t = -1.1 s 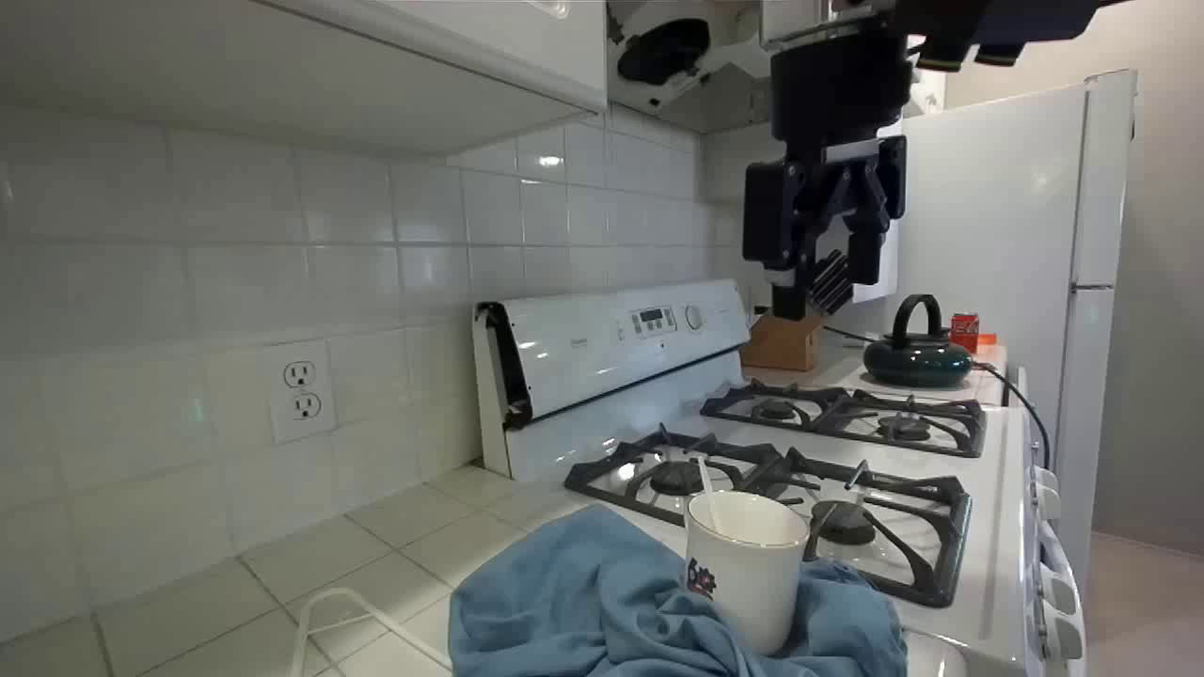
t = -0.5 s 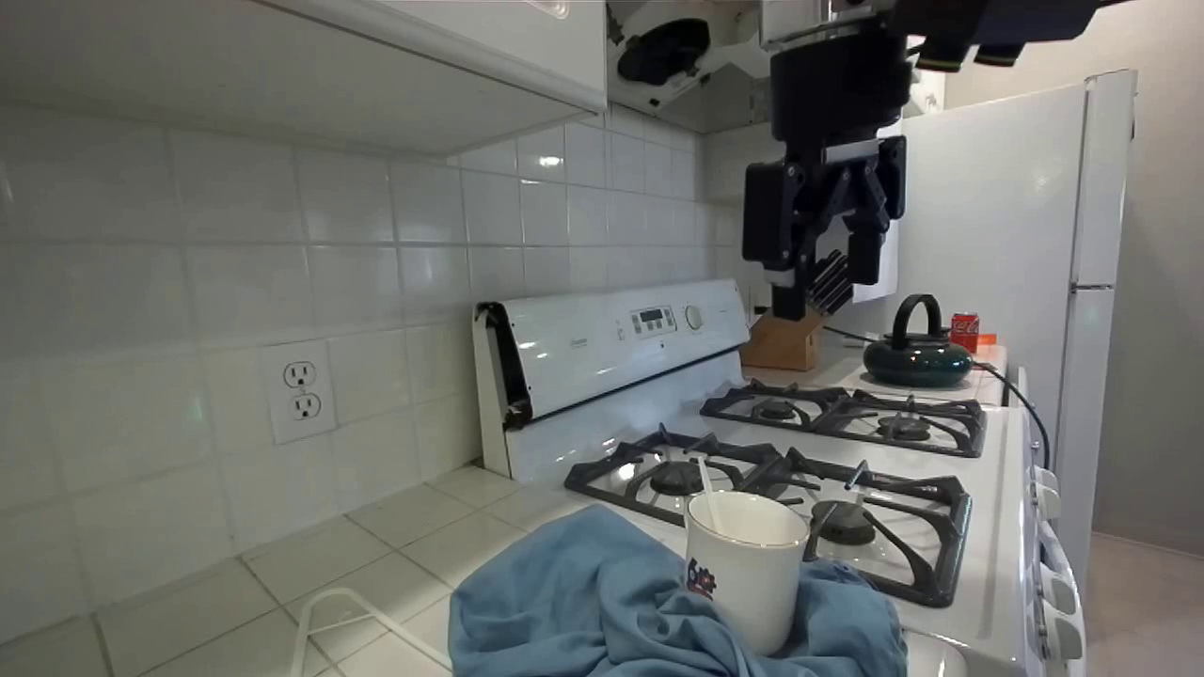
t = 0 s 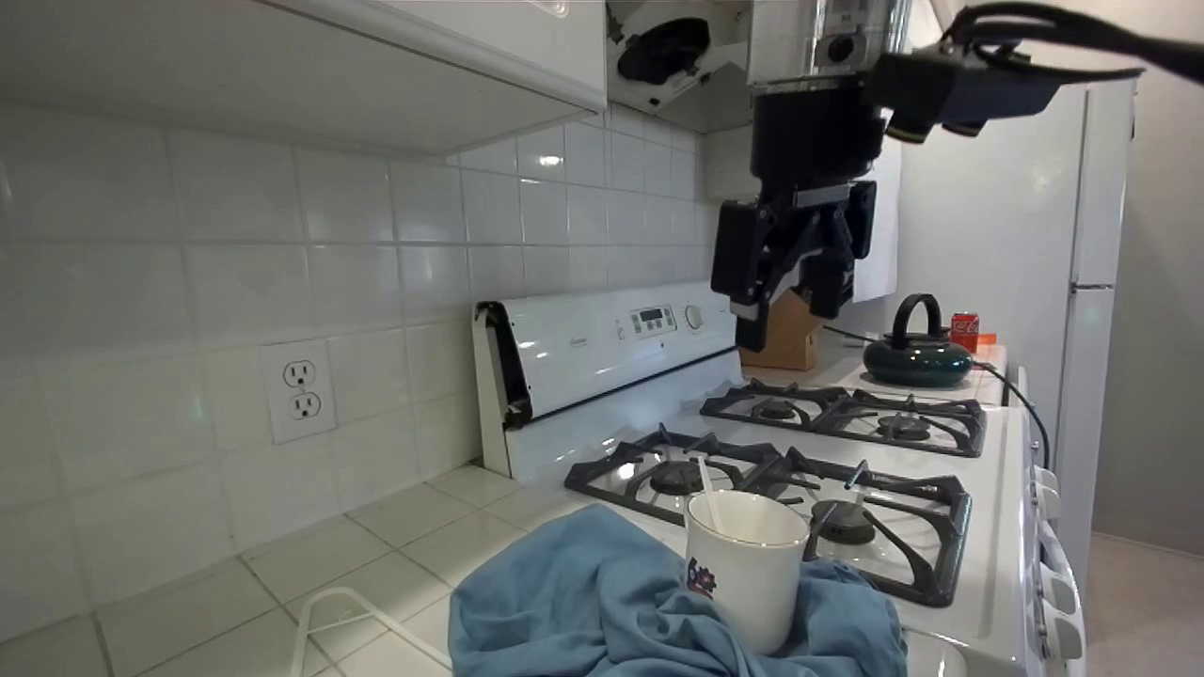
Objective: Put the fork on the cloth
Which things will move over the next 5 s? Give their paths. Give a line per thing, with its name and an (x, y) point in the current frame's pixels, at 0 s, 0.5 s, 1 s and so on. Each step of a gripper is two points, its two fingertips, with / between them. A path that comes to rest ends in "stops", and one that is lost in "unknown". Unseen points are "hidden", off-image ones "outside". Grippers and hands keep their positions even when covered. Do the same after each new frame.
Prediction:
white plastic fork: (722, 536) (722, 536) (722, 536) (722, 536) (722, 536) (722, 536) (722, 536) (722, 536) (722, 536) (709, 507) (682, 445)
gripper: (822, 316)/(753, 346) (777, 373)/(719, 403) (758, 403)/(706, 435) (733, 402)/(677, 427) (713, 442)/(652, 465) (708, 455)/(660, 475) (712, 474)/(681, 488) (711, 473)/(689, 482) (703, 476)/(696, 478) (692, 459)/(686, 462) (664, 372)/(658, 374)

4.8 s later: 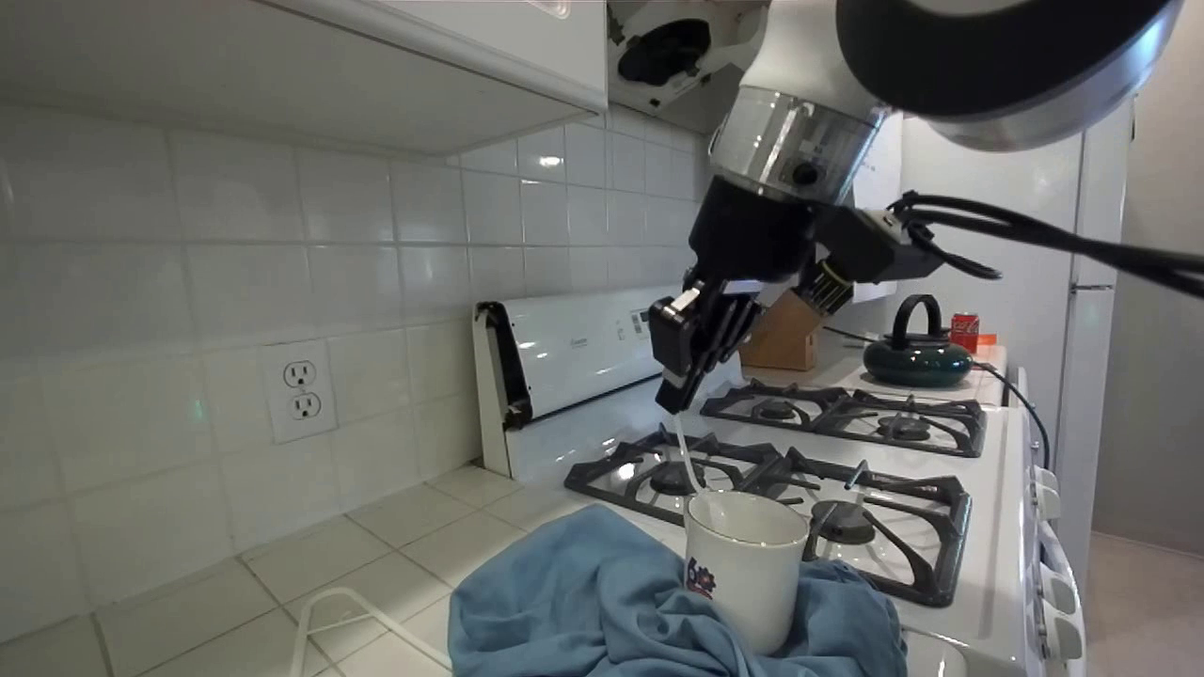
white plastic fork: (694, 470) (664, 407) (631, 394) (596, 459) (601, 496) (596, 524) (568, 551) (558, 566) (559, 571) stops
gripper: (673, 406)/(667, 408) (650, 325)/(644, 327) (605, 314)/(600, 317) (565, 401)/(562, 406) (559, 458)/(560, 462) (561, 493)/(563, 498) (524, 530)/(526, 535) (510, 556)/(512, 569) (495, 504)/(476, 552) (545, 408)/(484, 451) (636, 312)/(549, 326)

